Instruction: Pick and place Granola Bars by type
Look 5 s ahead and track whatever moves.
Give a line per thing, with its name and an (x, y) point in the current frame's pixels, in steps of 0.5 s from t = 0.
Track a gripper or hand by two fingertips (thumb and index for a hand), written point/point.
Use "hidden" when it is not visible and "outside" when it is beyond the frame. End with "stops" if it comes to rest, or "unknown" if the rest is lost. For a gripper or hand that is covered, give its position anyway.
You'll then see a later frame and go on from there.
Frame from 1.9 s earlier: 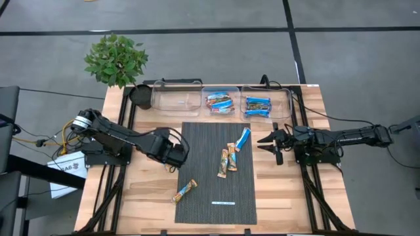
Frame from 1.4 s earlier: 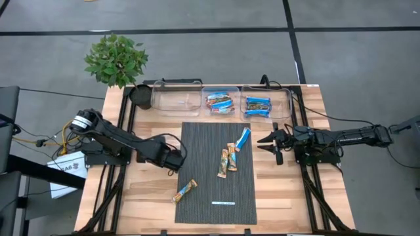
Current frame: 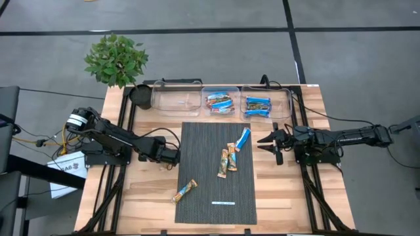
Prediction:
gold granola bar: (167, 157) (168, 150) (173, 135) (177, 123) (179, 110) (180, 96) (188, 93) (189, 95) (189, 96) (189, 98) (190, 100)
robot's left gripper: (163, 157)/(167, 157) (168, 151)/(170, 151) (176, 134)/(177, 134) (181, 119)/(182, 120) (178, 104)/(179, 104) (182, 91)/(183, 92) (191, 88)/(193, 89) (189, 93)/(190, 93) (190, 95)/(191, 95) (191, 96)/(193, 97) (191, 96)/(195, 97)

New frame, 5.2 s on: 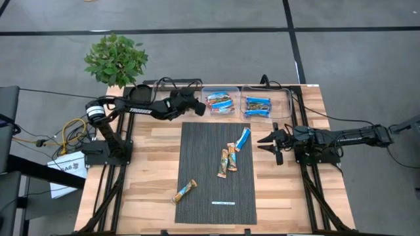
robot's left gripper: (194, 96)/(198, 98) (195, 99)/(199, 103) (200, 145)/(201, 151) (193, 166)/(193, 172) (194, 176)/(195, 182) (185, 182)/(188, 189) (182, 184)/(185, 194) (182, 185)/(185, 195) (182, 184)/(185, 193) (183, 185)/(185, 190) (185, 188)/(186, 189)

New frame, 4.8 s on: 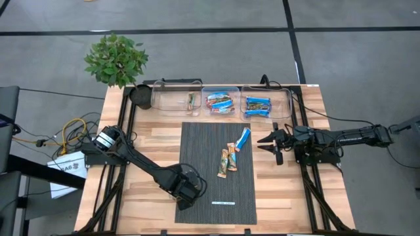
gold granola bar: (184, 191) (186, 189) (197, 167) (202, 144) (198, 126) (196, 114) (189, 96) (185, 92) (188, 98) (189, 101) (190, 102)
human hand: outside outside outside outside outside outside outside (177, 235)/(177, 231) (176, 234)/(178, 216) stops
robot's left gripper: (184, 186)/(185, 189) (189, 187)/(189, 189) (205, 168)/(205, 169) (208, 135)/(208, 136) (205, 117)/(206, 118) (202, 108)/(203, 109) (193, 90)/(194, 91) (185, 88)/(186, 89) (187, 94)/(188, 95) (189, 99)/(190, 100) (189, 99)/(190, 100)

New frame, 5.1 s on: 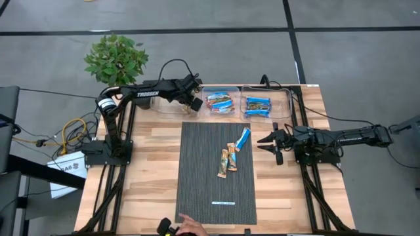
robot's left gripper: (190, 100)/(190, 100) (189, 98)/(194, 101) (189, 93)/(195, 96) (202, 107)/(205, 113) (209, 144)/(208, 152) (210, 160)/(207, 168) (220, 161)/(217, 168) (219, 161)/(216, 168) (217, 161)/(217, 169) (219, 159)/(222, 165) (218, 155)/(222, 159)

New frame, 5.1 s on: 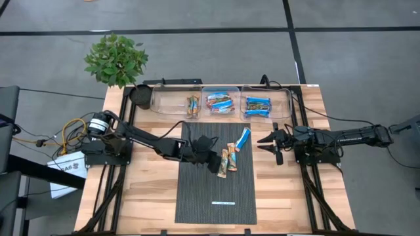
robot's left gripper: (218, 154)/(222, 158) (215, 153)/(221, 157) (222, 157)/(228, 162) (222, 160)/(228, 164) (222, 160)/(228, 163) (223, 163)/(229, 166) (223, 163)/(228, 166) (227, 163)/(228, 164) (232, 152)/(234, 153) (233, 145)/(234, 146) (219, 128)/(220, 129)

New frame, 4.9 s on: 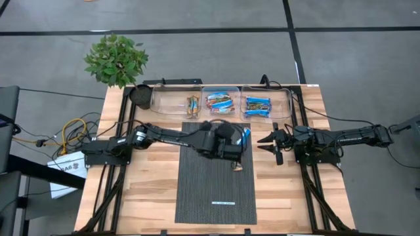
gold granola bar: hidden hidden hidden hidden hidden (176, 97) (178, 98) (179, 101) (179, 102) stops
robot's left gripper: (223, 133)/(224, 135) (208, 109)/(210, 110) (205, 106)/(206, 107) (194, 99)/(195, 100) (179, 101)/(181, 102) (183, 97)/(185, 98) (184, 99)/(186, 99) (183, 100)/(184, 100) (184, 101)/(186, 101) (183, 100)/(187, 102) (185, 101)/(189, 102)

